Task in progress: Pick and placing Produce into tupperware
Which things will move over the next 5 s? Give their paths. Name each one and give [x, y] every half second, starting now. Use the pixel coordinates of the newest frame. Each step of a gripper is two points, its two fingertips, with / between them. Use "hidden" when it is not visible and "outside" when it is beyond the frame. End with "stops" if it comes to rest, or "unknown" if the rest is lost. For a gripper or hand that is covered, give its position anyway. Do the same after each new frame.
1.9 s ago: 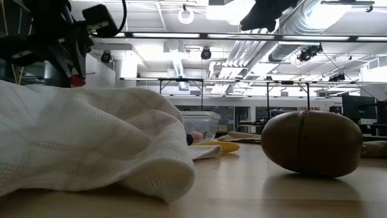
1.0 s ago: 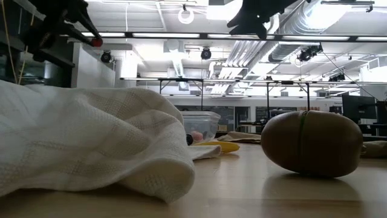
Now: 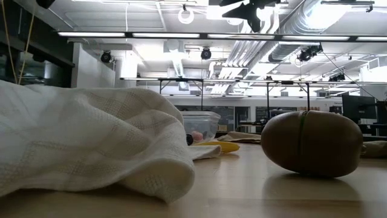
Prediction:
small red berry: hidden hidden hidden [149, 28] [165, 53] [179, 63] [183, 78] [188, 94] [192, 108] [195, 114] [197, 129]
robot's left gripper: outside outside outside [145, 22]/[146, 18] [165, 56]/[166, 52] [177, 66]/[178, 63] [182, 80]/[183, 78] [185, 93]/[187, 92] [188, 109]/[190, 108] [194, 110]/[196, 109] [197, 113]/[199, 112]
robot's right gripper: [219, 6]/[221, 15] [219, 5]/[220, 14] [219, 5]/[220, 14] [219, 5]/[220, 14] [219, 8]/[221, 16] [220, 12]/[223, 21] [223, 17]/[225, 25] [230, 17]/[232, 24] [238, 9]/[240, 17] [240, 11]/[242, 19] [240, 12]/[242, 20]

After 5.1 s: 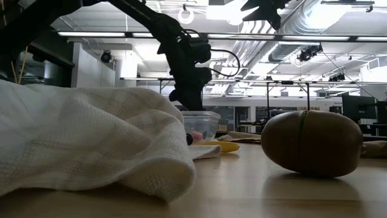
robot's left gripper: [196, 114]/[199, 112] [200, 106]/[203, 102] [198, 51]/[198, 50] [180, 12]/[181, 11] outside outside outside outside outside outside outside
robot's right gripper: [240, 12]/[242, 20] [241, 13]/[243, 20] [264, 1]/[265, 10] [279, 14]/[279, 26] outside/[272, 12] outside outside outside outside/[304, 7] [292, 45]/[309, 68] [300, 105]/[312, 112]

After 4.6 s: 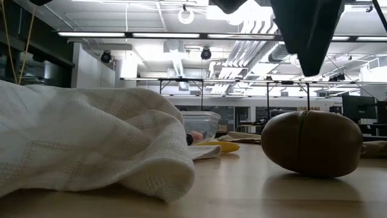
brown toy kiwi: [312, 144] [311, 144] [310, 144] [309, 145] [309, 145] [308, 144] [307, 143] [304, 143] [283, 99] [251, 73] [224, 82]
robot's right gripper: [294, 57]/[309, 77] [308, 116]/[319, 122] [296, 124]/[308, 130] [303, 151]/[315, 151] [300, 151]/[311, 152] [284, 152]/[300, 153] [283, 152]/[298, 153] [284, 152]/[298, 152] [262, 107]/[277, 119] [233, 69]/[247, 84] [213, 84]/[226, 93]

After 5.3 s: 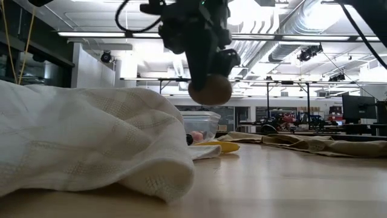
brown toy kiwi: [210, 90] [202, 95] [195, 95] [190, 89] [187, 74] [187, 81] [189, 99] [191, 107] [191, 108] [190, 124] [189, 129]
robot's right gripper: [200, 91]/[214, 98] [190, 96]/[203, 103] [192, 101]/[203, 107] [177, 82]/[189, 90] [176, 61]/[186, 70] [178, 80]/[188, 88] [181, 101]/[190, 106] [185, 106]/[193, 110] [185, 107]/[194, 111] [183, 105]/[193, 111] [181, 99]/[190, 107]

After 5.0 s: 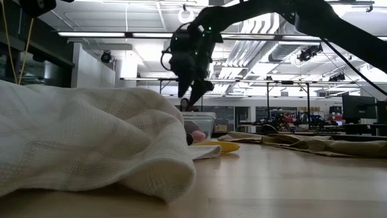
robot's left gripper: outside [70, 0]/[70, 0] [62, 4]/[62, 4] [59, 8]/[59, 8] [59, 8]/[59, 8] [68, 7]/[68, 7] [66, 7]/[66, 7] [60, 16]/[60, 16] stops
robot's right gripper: [181, 99]/[190, 107] [167, 75]/[176, 88] [184, 76]/[190, 89] [204, 67]/[205, 78] [212, 19]/[215, 33] [242, 53]/[242, 67] [231, 81]/[227, 94] [231, 110]/[226, 120] [214, 121]/[215, 127] [210, 130]/[214, 132] [216, 139]/[218, 140]

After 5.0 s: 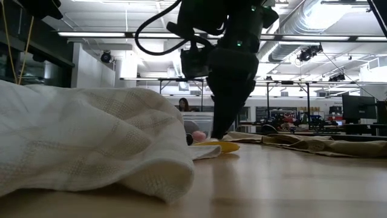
yellow toy banana: [215, 147] [215, 147] [215, 147] [215, 147] [213, 145] [209, 145] [201, 145] [195, 145] [199, 145] [204, 145] [209, 145]
robot's right gripper: [216, 139]/[218, 140] [219, 141]/[219, 143] [222, 148]/[220, 148] [221, 149]/[222, 147] [217, 148]/[217, 146] [213, 147]/[215, 145] [202, 144]/[205, 142] [191, 138]/[195, 141] [191, 145]/[197, 143] [203, 148]/[207, 147] [210, 150]/[212, 148]

